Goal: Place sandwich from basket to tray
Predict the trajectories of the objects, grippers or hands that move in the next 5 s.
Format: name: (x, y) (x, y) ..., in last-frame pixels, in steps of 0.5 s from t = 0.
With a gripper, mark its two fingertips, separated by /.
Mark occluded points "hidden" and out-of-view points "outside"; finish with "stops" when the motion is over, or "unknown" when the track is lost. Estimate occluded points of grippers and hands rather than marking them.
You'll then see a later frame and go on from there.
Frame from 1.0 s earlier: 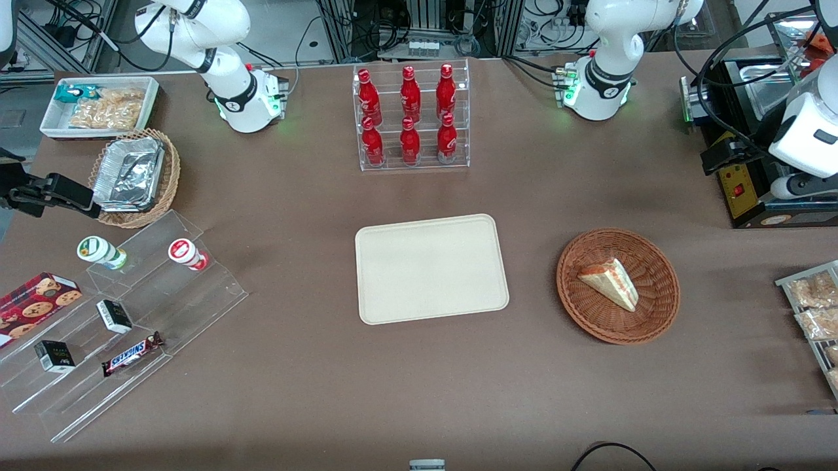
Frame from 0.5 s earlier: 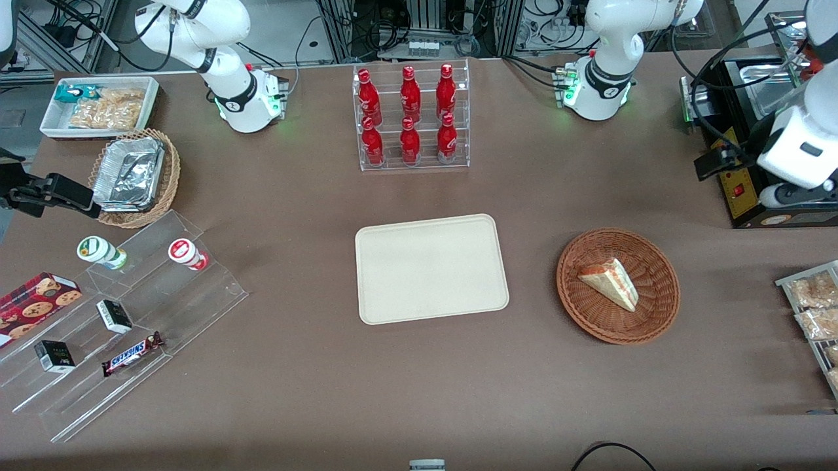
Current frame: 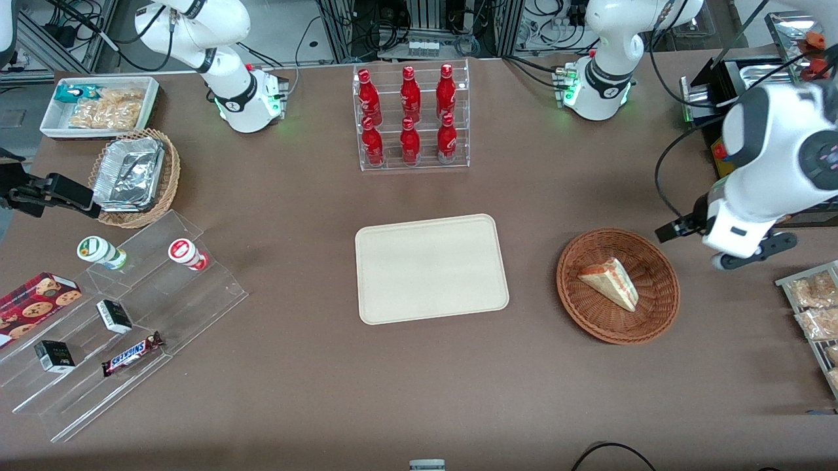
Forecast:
triangular wrapped sandwich: (610, 283) (610, 283) (610, 283) (610, 283) (610, 286) (611, 294) (574, 293) (507, 284) (460, 279) (434, 274) (428, 272)
gripper: (663, 237)/(704, 220) (639, 275)/(665, 249) (614, 291)/(635, 263) (606, 292)/(626, 264) (605, 287)/(617, 270) (613, 289)/(617, 285) (573, 280)/(578, 278) (505, 263)/(512, 262) (453, 264)/(461, 263) (426, 260)/(441, 258) (421, 274)/(456, 269)

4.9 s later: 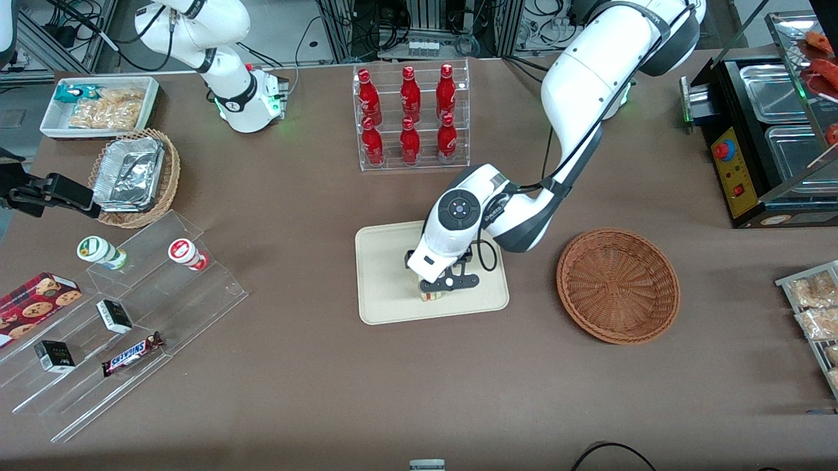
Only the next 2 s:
gripper: (420, 268)/(453, 264) (466, 283)/(505, 272) (584, 264)/(630, 250) (673, 206)/(726, 194) (691, 194)/(746, 181)

